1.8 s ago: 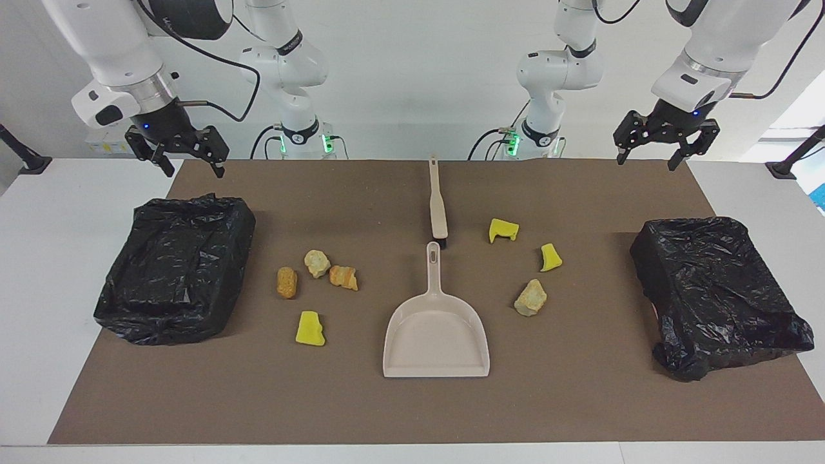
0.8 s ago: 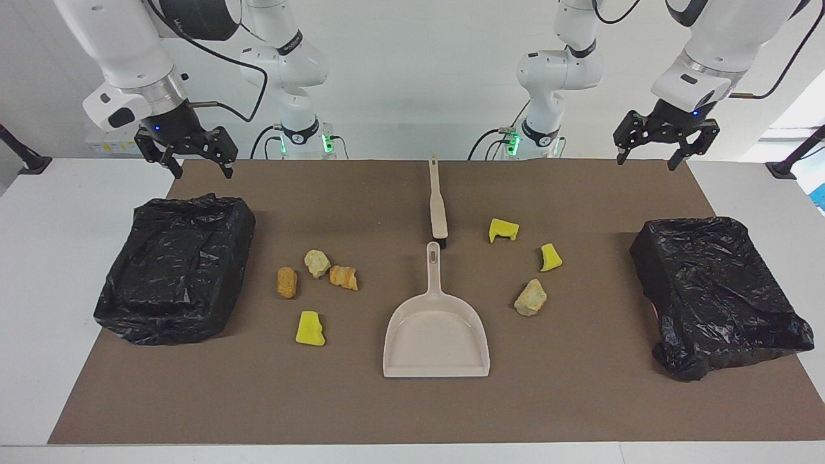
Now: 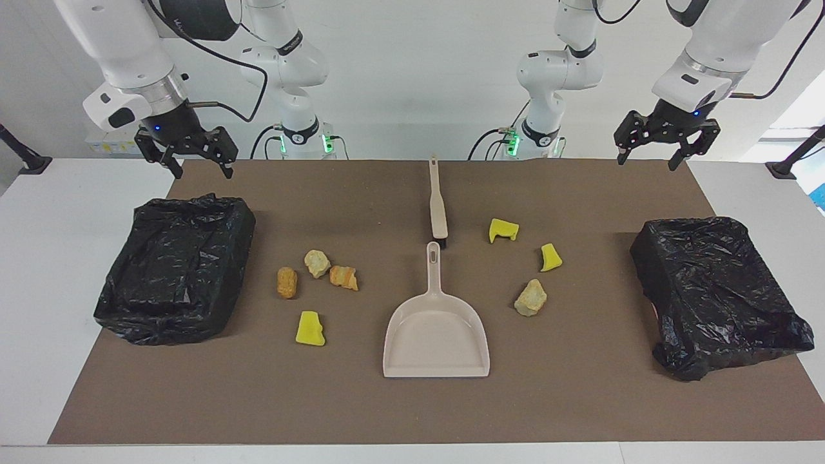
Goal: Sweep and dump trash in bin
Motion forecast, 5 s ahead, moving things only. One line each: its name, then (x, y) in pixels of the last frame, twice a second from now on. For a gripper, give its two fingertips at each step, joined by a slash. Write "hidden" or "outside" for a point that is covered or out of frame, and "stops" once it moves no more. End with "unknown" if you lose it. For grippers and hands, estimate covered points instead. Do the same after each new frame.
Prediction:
robot's left gripper: (623, 161)/(670, 166) (622, 161)/(669, 166) (608, 160)/(656, 166) (550, 149)/(594, 157) (490, 156)/(529, 161) (456, 161)/(492, 166) (427, 175)/(459, 179) (423, 180)/(454, 184) (424, 180)/(451, 184) (427, 180)/(444, 183) (433, 180)/(441, 181)
robot's right gripper: (181, 175)/(228, 175) (181, 175)/(228, 175) (181, 175)/(228, 175) (181, 175)/(228, 175) (181, 175)/(228, 175) (181, 175)/(227, 175) (186, 176)/(233, 175) (227, 193)/(273, 190) (279, 228)/(322, 226) (324, 253)/(364, 251) (357, 264)/(395, 263)

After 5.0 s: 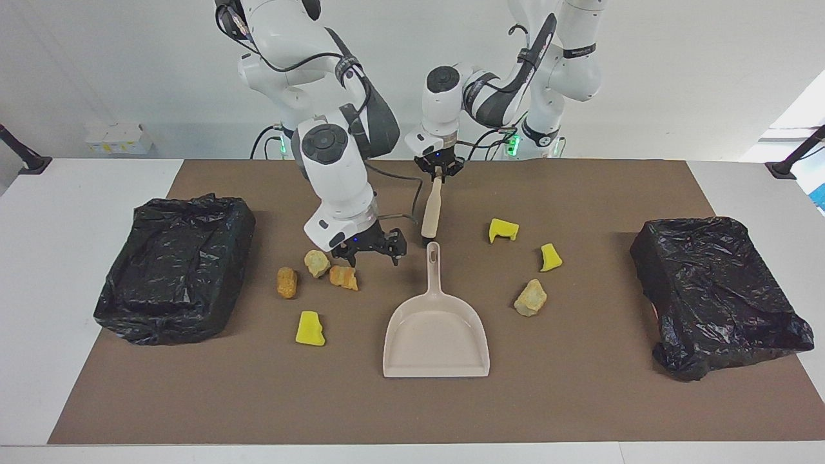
beige dustpan: (436, 327) (436, 327) (436, 327) (436, 327) (436, 328) (433, 329) (430, 309) (420, 274) (411, 257) (409, 258) (415, 248)
beige hand brush with black bristles: (433, 205) (456, 213) (508, 232) (569, 250) (597, 258) (597, 258) (588, 256) (561, 247) (529, 238) (520, 233) (529, 221)
small yellow sponge wedge: (550, 258) (550, 258) (550, 258) (550, 258) (550, 258) (550, 258) (550, 258) (537, 252) (511, 242) (500, 241) (502, 243)
robot's left gripper: (433, 180)/(441, 181) (451, 185)/(461, 186) (504, 202)/(514, 203) (563, 216)/(574, 216) (597, 222)/(608, 223) (593, 223)/(603, 224) (585, 221)/(596, 222) (569, 216)/(579, 218) (534, 207)/(543, 209) (523, 202)/(533, 204) (521, 189)/(531, 188)
robot's right gripper: (354, 264)/(393, 263) (390, 268)/(427, 267) (409, 272)/(446, 270) (412, 273)/(445, 271) (415, 274)/(442, 272) (421, 275)/(434, 274) (408, 260)/(420, 257) (377, 227)/(386, 221) (365, 228)/(371, 219) (359, 243)/(362, 234) (349, 245)/(350, 235)

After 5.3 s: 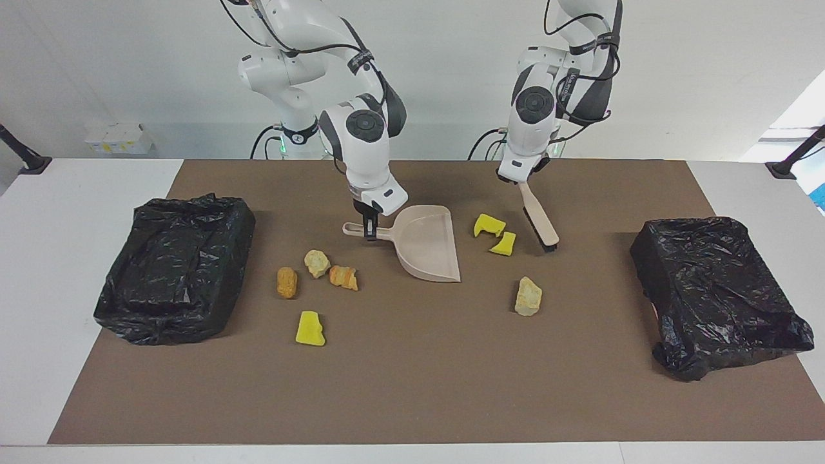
beige hand brush with black bristles: (536, 213) (497, 214) (460, 220) (465, 227) (519, 256) (567, 288) (569, 293) (536, 271) (487, 241) (464, 229) (451, 222)
arch-shaped yellow sponge scrap: (489, 224) (474, 224) (438, 220) (433, 222) (433, 222) (434, 223) (438, 226) (439, 226) (442, 226) (437, 226) (430, 227)
small yellow sponge wedge: (504, 244) (489, 249) (448, 258) (442, 261) (442, 262) (442, 263) (442, 266) (442, 266) (442, 266) (436, 268) (427, 269)
large tan bread chunk: (527, 296) (527, 296) (527, 296) (527, 296) (527, 296) (527, 296) (527, 296) (508, 282) (462, 251) (438, 243) (423, 245)
robot's left gripper: (514, 182)/(523, 179) (476, 185)/(484, 183) (446, 189)/(455, 189) (451, 193)/(460, 193) (507, 222)/(517, 222) (567, 250)/(578, 252) (571, 255)/(581, 259) (549, 239)/(558, 244) (499, 208)/(507, 213) (465, 195)/(473, 199) (462, 188)/(470, 192)

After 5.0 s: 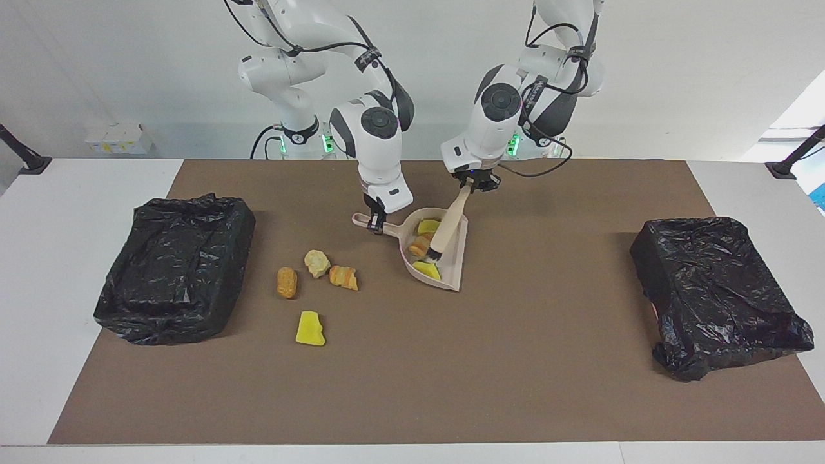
beige dustpan: (425, 245) (424, 244) (389, 235) (327, 222) (257, 209) (179, 208) (121, 229) (113, 239) (111, 239) (113, 234) (135, 230)
beige hand brush with black bristles: (450, 222) (467, 202) (476, 193) (461, 187) (441, 183) stops
arch-shaped yellow sponge scrap: (429, 227) (430, 227) (395, 216) (333, 203) (262, 191) (187, 189) (135, 207) (145, 219) (164, 228) (177, 235) (181, 237)
small yellow sponge wedge: (427, 269) (425, 269) (390, 262) (333, 250) (266, 237) (184, 234) (119, 255) (120, 270) (147, 275) (169, 273) (173, 268)
large tan bread chunk: (421, 245) (421, 244) (386, 235) (325, 224) (256, 212) (179, 211) (120, 229) (128, 241) (171, 257) (199, 267) (196, 268)
robot's left gripper: (462, 187)/(471, 191) (477, 166)/(486, 169) (477, 156)/(486, 157) (449, 155)/(458, 155) (434, 156)/(442, 155) (429, 156)/(438, 156) (428, 158)/(439, 157) (422, 167)/(452, 166) (456, 189)/(490, 190) (508, 183)/(548, 187) (580, 155)/(626, 160)
robot's right gripper: (378, 234)/(381, 225) (378, 234)/(381, 224) (338, 228)/(341, 218) (278, 224)/(279, 212) (198, 219)/(198, 208) (104, 210)/(107, 199) (38, 212)/(46, 201) (27, 215)/(35, 203) (26, 219)/(32, 206) (26, 218)/(30, 205) (52, 211)/(56, 198)

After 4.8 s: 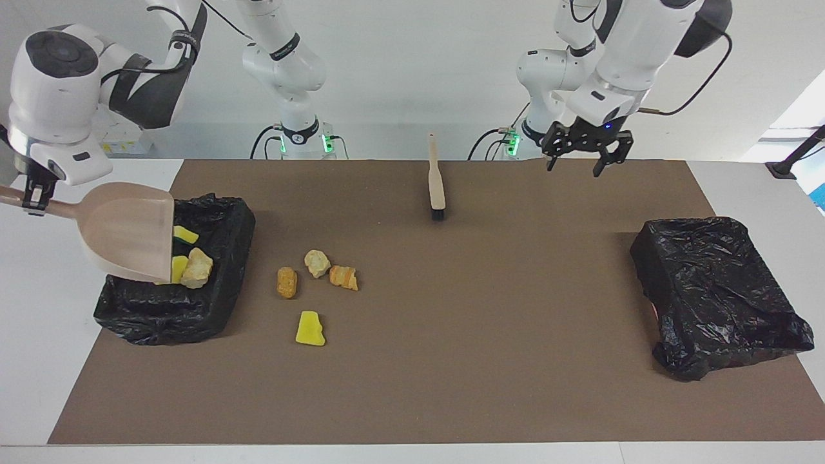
beige dustpan: (119, 229) (165, 234) (229, 252) (280, 277) (343, 302) (407, 306) (432, 304) stops
robot's left gripper: (550, 168)/(593, 174) (606, 150)/(654, 154) (616, 158)/(663, 163) (617, 156)/(664, 161) (617, 156)/(664, 161) (616, 155)/(663, 160) (614, 155)/(661, 160) (613, 154)/(660, 159) (591, 164)/(638, 172) (515, 201)/(557, 211) (459, 232)/(498, 239)
robot's right gripper: (35, 213)/(39, 200) (83, 218)/(88, 206) (158, 220)/(169, 210) (232, 223)/(245, 217) (316, 247)/(329, 244) (395, 256)/(407, 254) (421, 253)/(435, 253) (404, 243)/(439, 243) (400, 207)/(434, 208) (414, 179)/(445, 180) (415, 151)/(443, 151)

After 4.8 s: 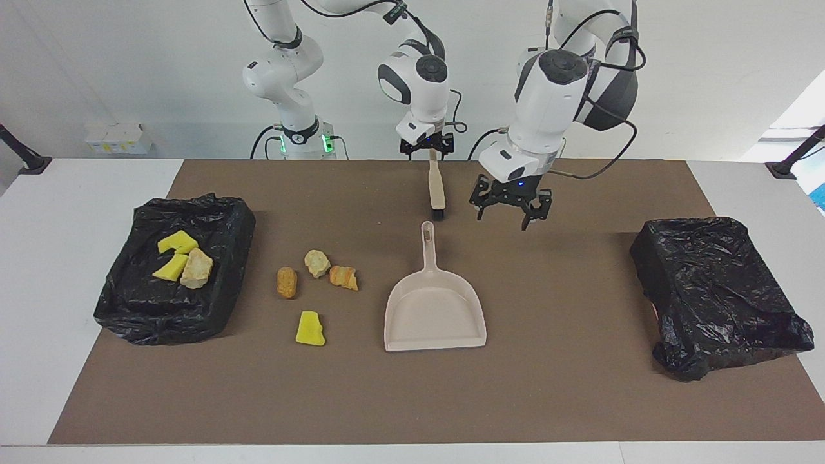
beige dustpan: (434, 303) (434, 303) (434, 303) (432, 304) (435, 305) (439, 298) (433, 284) (428, 273) (425, 265) stops
beige hand brush with black bristles: (436, 183) (436, 183) hidden hidden (394, 195) (356, 214) (318, 242) (282, 265) (279, 274) (312, 269) (301, 270)
orange-brown nugget: (286, 282) (286, 282) (286, 282) (286, 282) (286, 282) (286, 282) (286, 282) (286, 282) (287, 282) (300, 279) (309, 276)
robot's left gripper: (481, 219)/(522, 227) (433, 244)/(470, 249) (412, 251)/(447, 255) (421, 255)/(439, 256) (434, 256)/(446, 258) (467, 252)/(478, 258) (469, 244)/(477, 253) (466, 236)/(473, 245) (460, 226)/(467, 234) stops
robot's right gripper: (412, 159)/(441, 159) (416, 151)/(444, 151) (425, 158)/(436, 158) (425, 165)/(433, 166) (399, 164)/(407, 166) (361, 181)/(370, 183) (327, 206)/(336, 209) (281, 230)/(291, 231) (279, 238)/(289, 239) (323, 232)/(333, 232) (297, 233)/(308, 232)

